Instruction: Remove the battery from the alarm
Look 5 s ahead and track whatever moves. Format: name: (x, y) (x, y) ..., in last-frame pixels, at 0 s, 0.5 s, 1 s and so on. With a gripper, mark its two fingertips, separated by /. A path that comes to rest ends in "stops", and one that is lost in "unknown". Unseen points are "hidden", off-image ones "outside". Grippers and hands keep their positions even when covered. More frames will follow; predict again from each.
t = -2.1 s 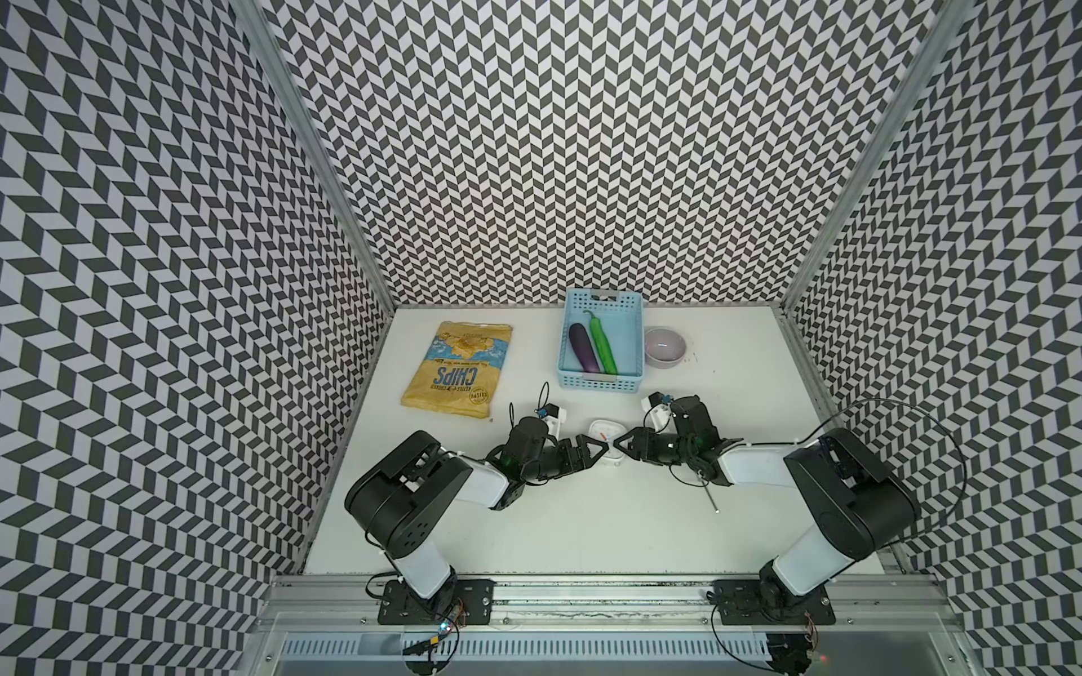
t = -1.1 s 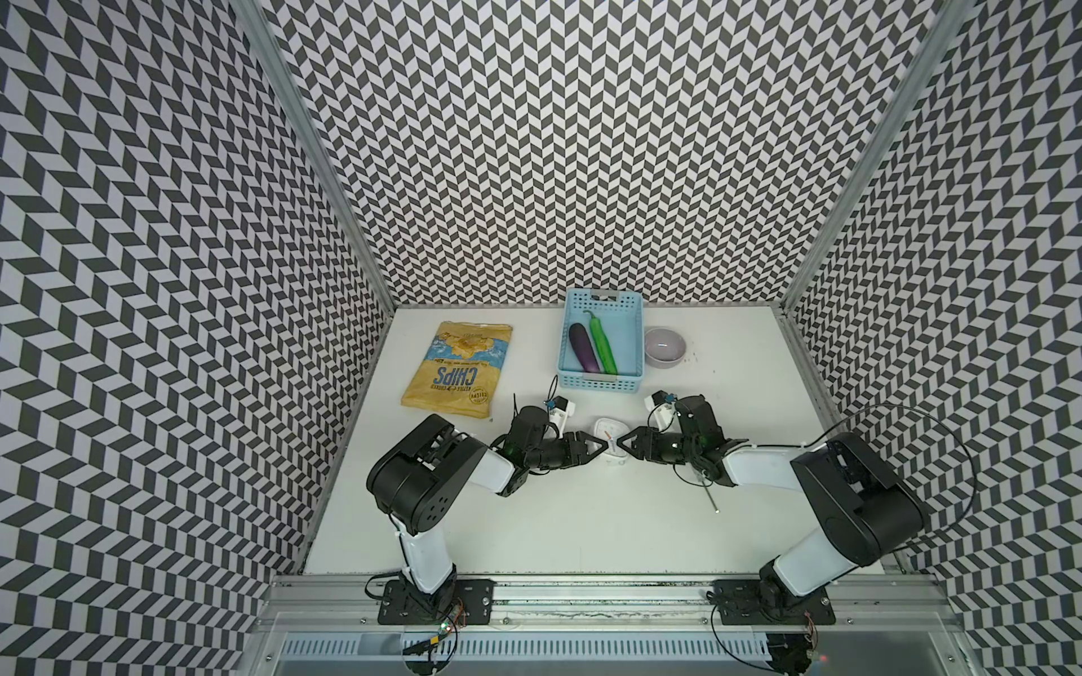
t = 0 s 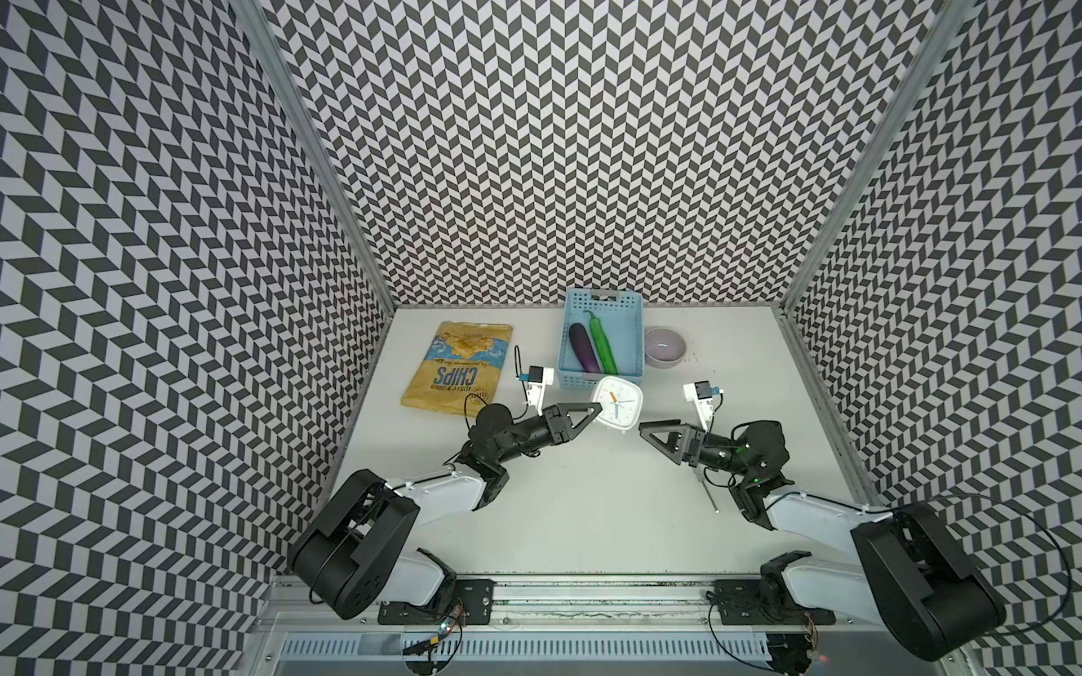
white alarm clock: (617, 404) (625, 406) (631, 402) (635, 388) (653, 381) (629, 398) (614, 422) (614, 428) (609, 429) (612, 426) (610, 416)
robot's left gripper: (596, 411)/(600, 409) (607, 416)/(608, 413) (609, 418)/(610, 415) (601, 414)/(608, 411) (535, 395)/(558, 393) (531, 405)/(554, 395) (560, 426)/(582, 415) (580, 429)/(601, 421) (592, 437)/(611, 431) (596, 433)/(607, 428) (593, 420)/(602, 417)
robot's right gripper: (641, 433)/(639, 428) (636, 425)/(626, 431) (638, 420)/(631, 421) (638, 405)/(638, 402) (649, 398)/(666, 391) (629, 415)/(646, 403) (615, 440)/(628, 428) (617, 441)/(627, 431) (612, 443)/(617, 434) (614, 442)/(621, 432) (592, 450)/(620, 422)

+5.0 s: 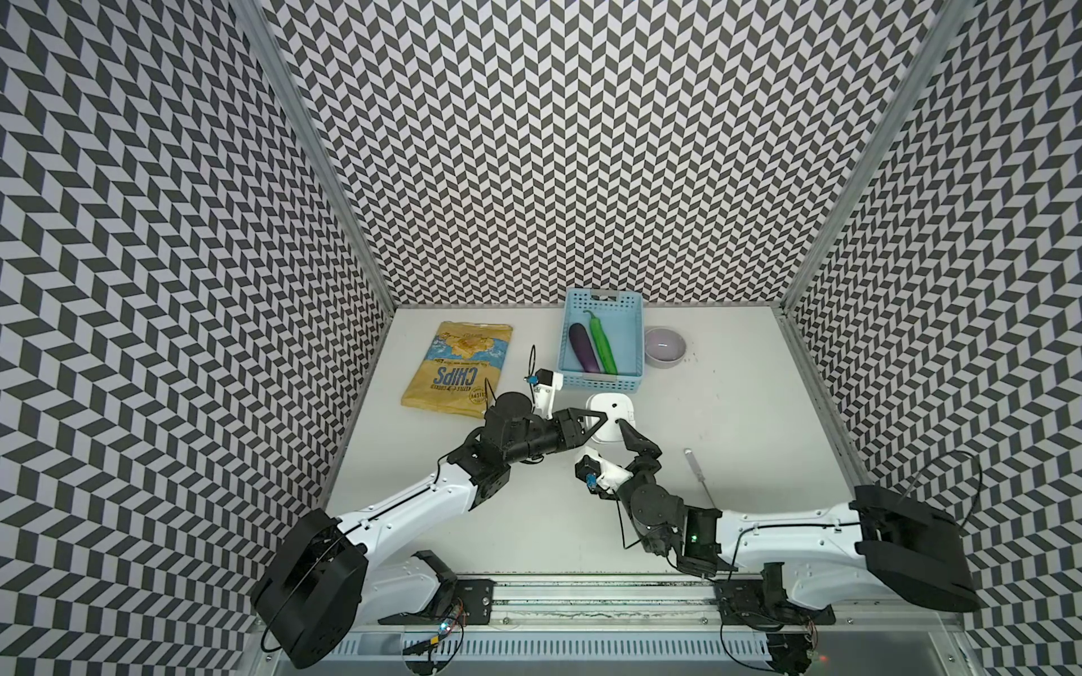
white alarm clock: (610, 416) (575, 433) (593, 450) (593, 453) (596, 458) stops
white battery cover: (622, 407) (587, 428) (605, 446) (605, 450) (608, 453) stops
robot's left gripper: (593, 420)/(602, 417) (562, 441)/(570, 436) (579, 457)/(587, 453) (580, 462)/(588, 457) (582, 468)/(591, 463) stops
robot's right gripper: (592, 450)/(620, 422) (608, 439)/(630, 420) (616, 457)/(620, 458) stops

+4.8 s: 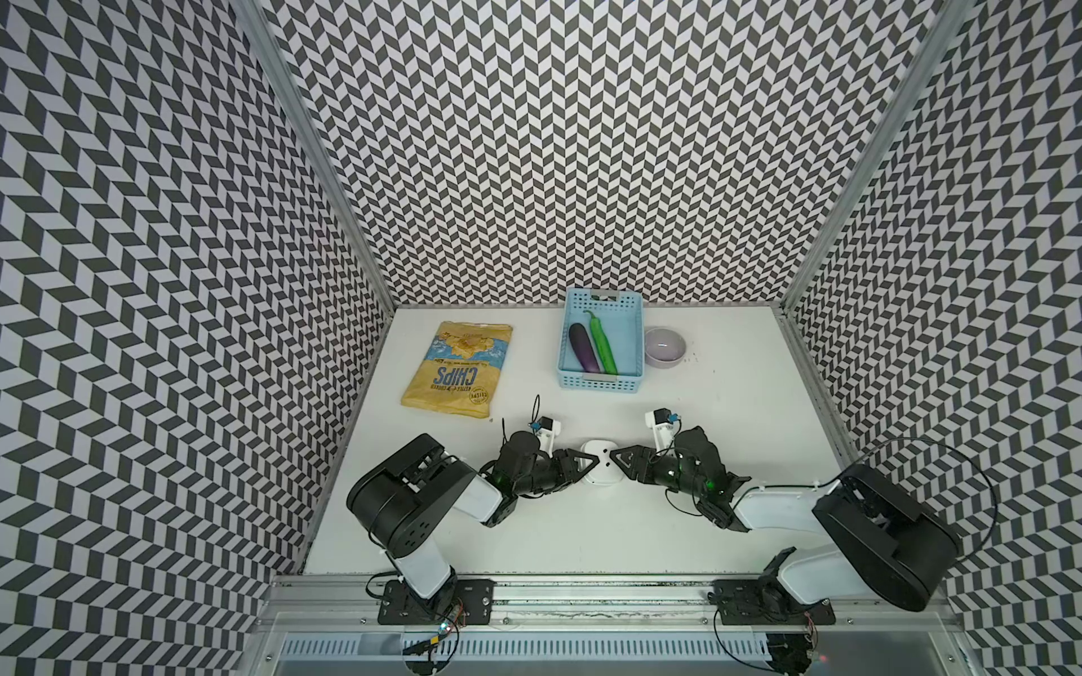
white battery cover: (612, 456) (612, 456) (612, 456) (614, 456) (614, 455) (631, 465) (643, 472) (653, 478) stops
robot's left gripper: (588, 468)/(597, 463) (589, 467)/(598, 462) (589, 468)/(598, 462) (589, 468)/(598, 463) (590, 467)/(599, 462) (583, 467)/(596, 460) (562, 453)/(578, 447) (581, 493)/(593, 491) (588, 489)/(598, 486) (573, 466)/(584, 462) (557, 443)/(581, 441)
robot's right gripper: (609, 455)/(621, 457) (610, 456)/(621, 458) (609, 459)/(620, 461) (609, 458)/(618, 462) (609, 453)/(616, 456) (619, 448)/(639, 449) (611, 447)/(635, 442) (586, 437)/(602, 430) (585, 450)/(598, 444) (602, 467)/(618, 462) (655, 434)/(683, 430)

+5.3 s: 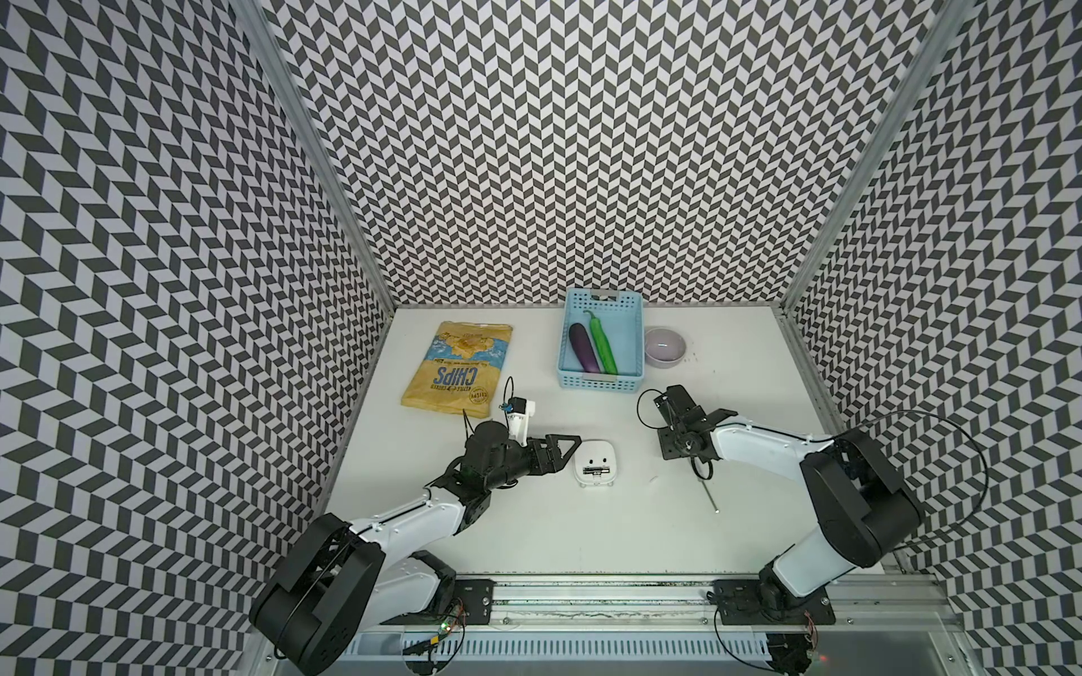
clear-handled screwdriver: (700, 478) (696, 481) (692, 483) (663, 456) (643, 460) (640, 460) (644, 461) (654, 451) (640, 455) (630, 454) (624, 452)
robot's left gripper: (554, 443)/(579, 441) (552, 447)/(577, 445) (552, 448)/(577, 446) (595, 446)/(612, 461) (645, 461)/(652, 471) (644, 464)/(645, 466) (648, 476)/(648, 478) (622, 453)/(627, 477) (552, 464)/(567, 463) (563, 474)/(580, 471) (569, 473)/(586, 470)
robot's right gripper: (668, 442)/(693, 438) (674, 452)/(695, 452) (686, 461)/(694, 462) (658, 420)/(663, 421) (638, 424)/(641, 424) (634, 428)/(646, 421) (624, 460)/(624, 451) (634, 442)/(636, 436) (630, 436)/(636, 435) (625, 433)/(632, 435) (620, 435)/(627, 436)

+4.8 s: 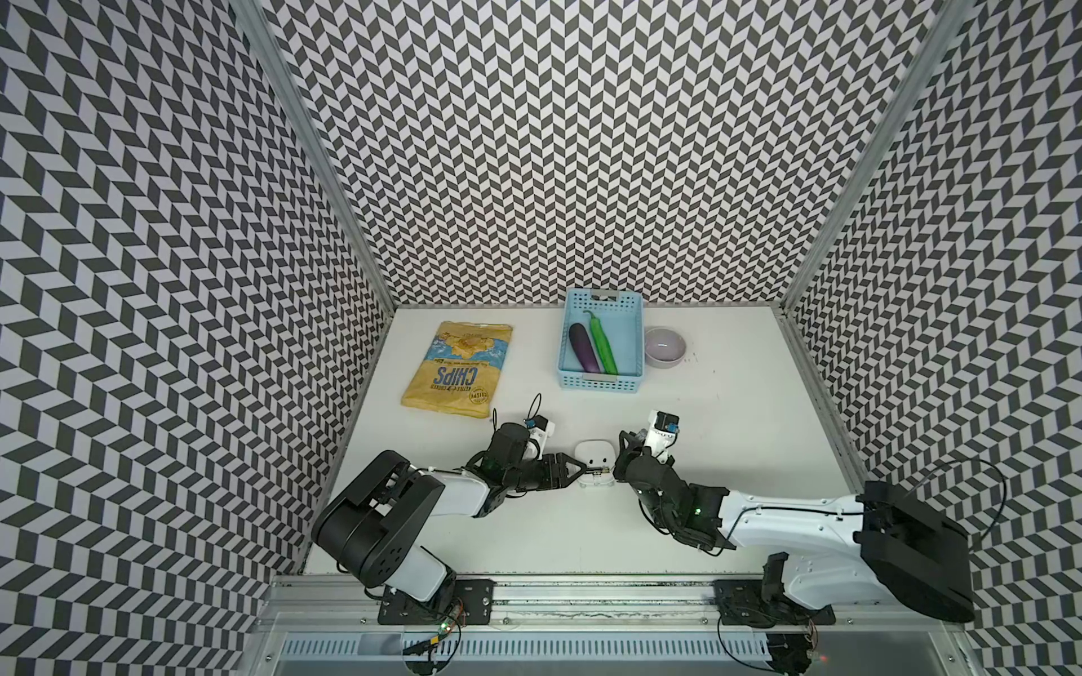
clear-handled screwdriver: (626, 451) (622, 452) (618, 453) (617, 454) (630, 453) (631, 453) (632, 454) (631, 456) (641, 456) (642, 450) (649, 438)
robot's left gripper: (568, 473)/(585, 470) (570, 473)/(586, 470) (570, 472)/(586, 470) (571, 472)/(586, 471) (574, 472)/(588, 471) (575, 473)/(589, 471) (576, 473)/(588, 471) (580, 476)/(591, 474) (583, 484)/(594, 482) (573, 479)/(590, 476) (603, 442)/(624, 465)
robot's right gripper: (622, 433)/(629, 434) (618, 434)/(625, 435) (617, 430)/(625, 431) (616, 434)/(623, 434) (627, 432)/(632, 434) (625, 433)/(631, 434) (626, 434)/(632, 436) (624, 437)/(629, 440) (639, 434)/(645, 435) (636, 429)/(643, 429) (638, 417)/(642, 415)

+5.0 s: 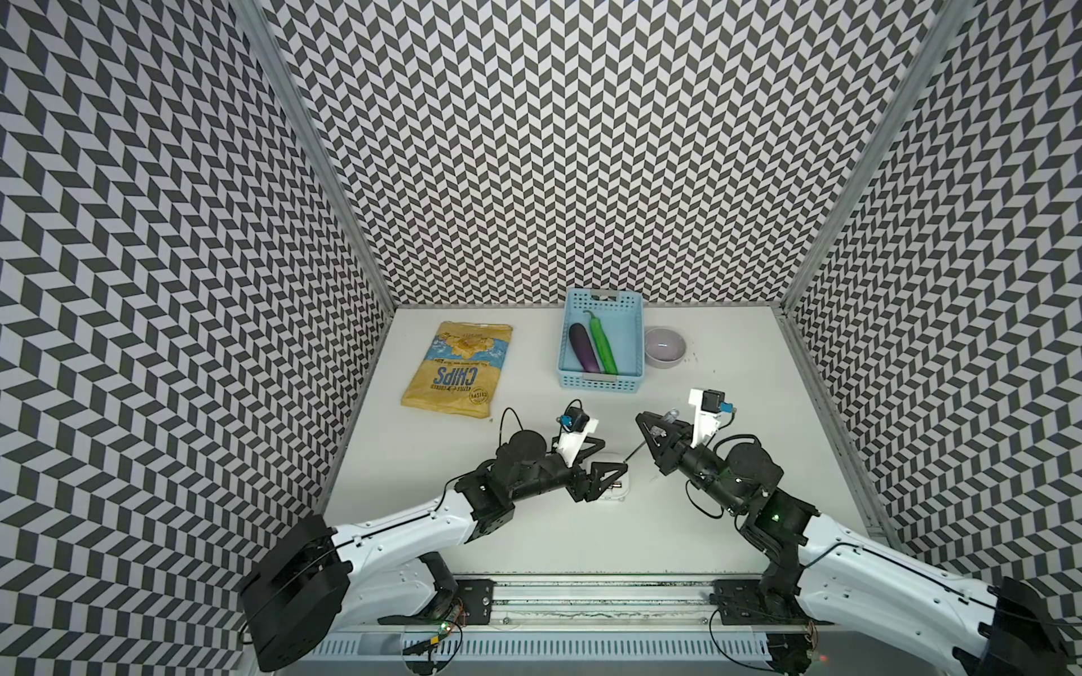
clear-handled screwdriver: (649, 438) (645, 436) (643, 435) (644, 434) (644, 443) (644, 457) (641, 463) stops
robot's left gripper: (603, 442)/(624, 465) (633, 444)/(638, 451) (632, 450)/(633, 452) (604, 438)/(628, 467) (566, 492)/(587, 498) (580, 485)/(595, 487) (581, 482)/(595, 483) stops
robot's right gripper: (638, 417)/(642, 415) (629, 422)/(633, 421) (633, 418)/(639, 417) (637, 418)/(642, 417) (642, 438)/(649, 437) (648, 446)/(654, 447) stops

